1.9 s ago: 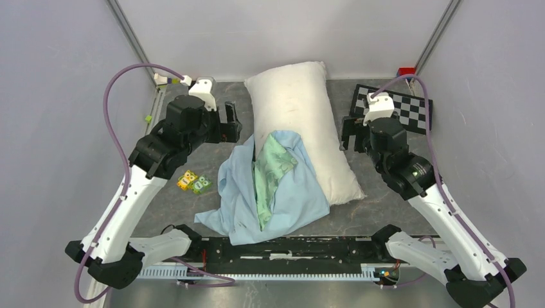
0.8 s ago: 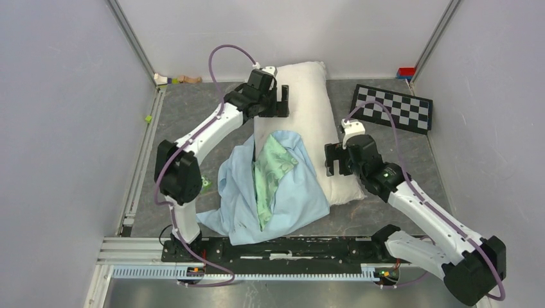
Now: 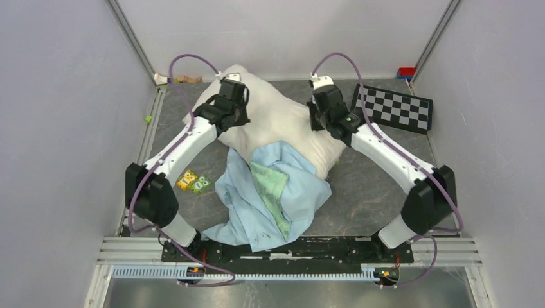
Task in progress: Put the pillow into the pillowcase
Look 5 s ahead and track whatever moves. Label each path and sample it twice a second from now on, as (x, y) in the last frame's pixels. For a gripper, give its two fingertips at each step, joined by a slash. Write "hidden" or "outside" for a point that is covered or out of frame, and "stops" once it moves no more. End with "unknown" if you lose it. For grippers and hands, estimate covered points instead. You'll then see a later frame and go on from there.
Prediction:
white pillow: (269, 124) (238, 117) stops
light blue pillowcase: (270, 197) (258, 207) (258, 207) (258, 207) (258, 208) (259, 202) (260, 195) (260, 195) (262, 178) (298, 147) (299, 142)
robot's left gripper: (242, 118)/(242, 118) (208, 106)/(208, 106) (217, 112)/(238, 104) (250, 169)/(274, 174) (265, 183)/(265, 183) (277, 129)/(277, 129) (279, 113)/(279, 113) (278, 112)/(278, 112) (275, 102)/(275, 102) (254, 58)/(254, 58) (264, 113)/(264, 113)
robot's right gripper: (315, 119)/(315, 119) (281, 95)/(303, 89) (302, 163)/(324, 152) (301, 199)/(320, 187) (309, 195)/(309, 194) (313, 141)/(322, 138) (306, 184)/(327, 171) (295, 202)/(313, 188) (306, 164)/(306, 164) (347, 84)/(347, 84) (276, 40)/(276, 40)

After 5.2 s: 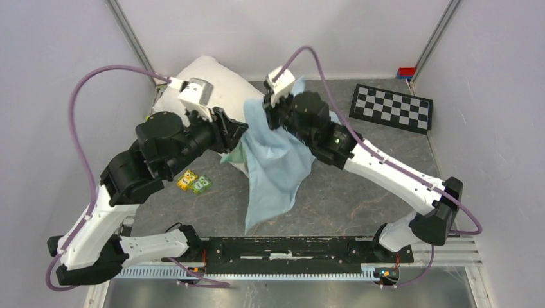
light blue pillowcase: (281, 151) (278, 170) (278, 171) (278, 171) (280, 159) (305, 131) (344, 127) (350, 153) (356, 178) (358, 187) (361, 187)
robot's left gripper: (237, 120)/(248, 124) (248, 96)/(277, 96) (276, 95)/(300, 101) (287, 114)/(295, 116) (284, 96)/(284, 96) (290, 58)/(290, 58) (332, 87)/(332, 87) (329, 132)/(329, 132) (290, 160)/(311, 169) (304, 162)/(323, 169) (314, 177)/(314, 177)
robot's right gripper: (259, 103)/(259, 103) (273, 158)/(292, 145) (308, 170)/(331, 165) (296, 184)/(316, 182) (304, 160)/(304, 160) (353, 94)/(353, 94) (470, 59)/(470, 59) (401, 72)/(401, 72) (361, 143)/(388, 141) (366, 162)/(388, 164) (392, 152)/(392, 152)

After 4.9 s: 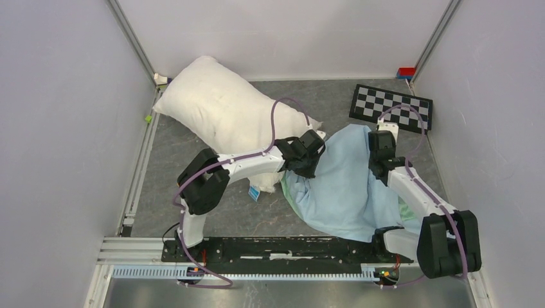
light blue pillowcase: (358, 187) (370, 187) (365, 188) (361, 189) (361, 190) (359, 187) (354, 181) (345, 186) (342, 185) (346, 188) (350, 190)
robot's left gripper: (312, 176)/(313, 176) (336, 203)/(336, 204) (304, 182)/(322, 190) (289, 179)/(305, 183) (287, 196)/(287, 196) (289, 196)/(289, 196) (297, 179)/(297, 179) (266, 199)/(266, 199) (260, 202)/(260, 202) (263, 206)/(263, 206) (278, 238)/(278, 238)
robot's right gripper: (381, 163)/(381, 163) (426, 131)/(430, 133) (363, 121)/(387, 122) (316, 148)/(328, 143) (302, 167)/(316, 158) (317, 180)/(318, 179) (319, 121)/(319, 121) (314, 127)/(337, 119) (364, 151)/(388, 152) (410, 123)/(410, 123) (425, 137)/(444, 140)

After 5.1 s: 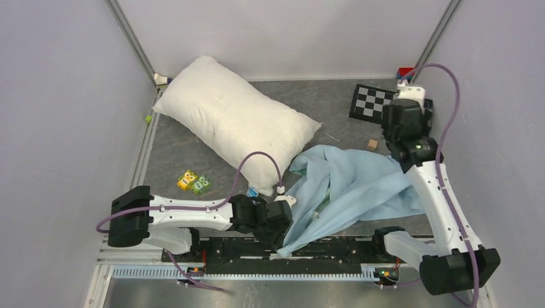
white pillow: (236, 117) (235, 118) (234, 119) (230, 118) (224, 117) (216, 108) (215, 96) (216, 96) (216, 109) (226, 120) (240, 129)
light blue pillowcase: (351, 191) (348, 195) (344, 199) (340, 192) (336, 177) (334, 171) (339, 170) (332, 171) (316, 177) (313, 180) (314, 182)
robot's left gripper: (270, 238)/(281, 246) (253, 167)/(278, 168) (274, 138)/(297, 141) (268, 125)/(268, 125) (238, 112)/(238, 112) (219, 96)/(219, 96) (220, 79)/(220, 79) (222, 79)/(222, 79) (236, 107)/(236, 107) (257, 120)/(257, 120) (267, 125)/(267, 125)
robot's right gripper: (392, 128)/(418, 130) (302, 157)/(320, 145) (317, 168)/(317, 168) (316, 142)/(316, 142) (287, 108)/(306, 107) (272, 162)/(285, 155) (253, 188)/(264, 178) (245, 193)/(245, 193) (245, 217)/(254, 203) (296, 174)/(303, 171) (304, 175)/(310, 173)

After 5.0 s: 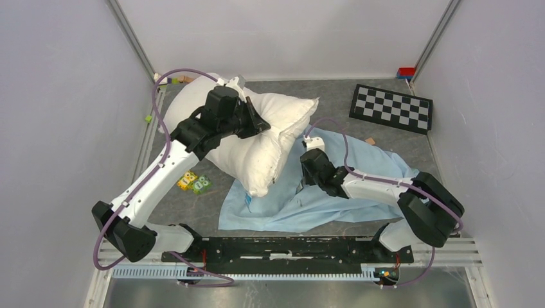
light blue pillowcase: (314, 182) (314, 182) (318, 184) (321, 185) (324, 186) (326, 187) (329, 187) (332, 186) (335, 185) (336, 185) (340, 182)
robot's left gripper: (268, 125)/(268, 125) (271, 128)/(271, 128) (273, 138)/(273, 138) (266, 166)/(266, 166) (271, 174)/(271, 174) (289, 151)/(289, 151) (300, 154)/(300, 154) (283, 154)/(302, 156) (275, 181)/(296, 190) (289, 175)/(289, 175) (305, 168)/(305, 168)
robot's right gripper: (304, 174)/(311, 173) (307, 173)/(310, 173) (312, 163)/(312, 163) (322, 163)/(322, 163) (319, 160)/(319, 160) (307, 170)/(307, 170) (300, 168)/(300, 168) (305, 173)/(313, 168) (310, 186)/(320, 182) (315, 188)/(315, 188) (304, 194)/(304, 194)

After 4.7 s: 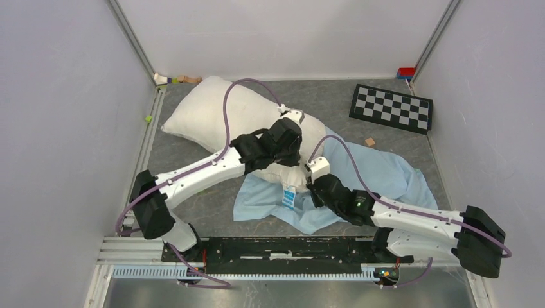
white pillow: (245, 130) (250, 130) (252, 131) (255, 134) (257, 137) (255, 139) (250, 139) (246, 144) (243, 147) (247, 152) (246, 145)
light blue pillowcase: (337, 185) (342, 179) (344, 181) (340, 189) (336, 196) (331, 198) (329, 198) (329, 197) (329, 196) (324, 196) (338, 177)
robot's left gripper: (299, 158)/(299, 158) (310, 171)/(310, 171) (312, 183)/(312, 183) (295, 200)/(295, 200) (282, 193)/(295, 195) (269, 142)/(296, 144) (274, 142)/(278, 142) (275, 151)/(275, 151) (277, 151)/(277, 151) (285, 157)/(285, 157) (285, 131)/(285, 131)
robot's right gripper: (309, 191)/(309, 191) (299, 194)/(299, 194) (304, 183)/(304, 182) (308, 164)/(328, 154) (323, 155)/(342, 150) (313, 159)/(326, 154) (301, 156)/(313, 150) (310, 139)/(328, 132) (320, 138)/(326, 136) (289, 120)/(289, 120) (284, 126)/(296, 121)

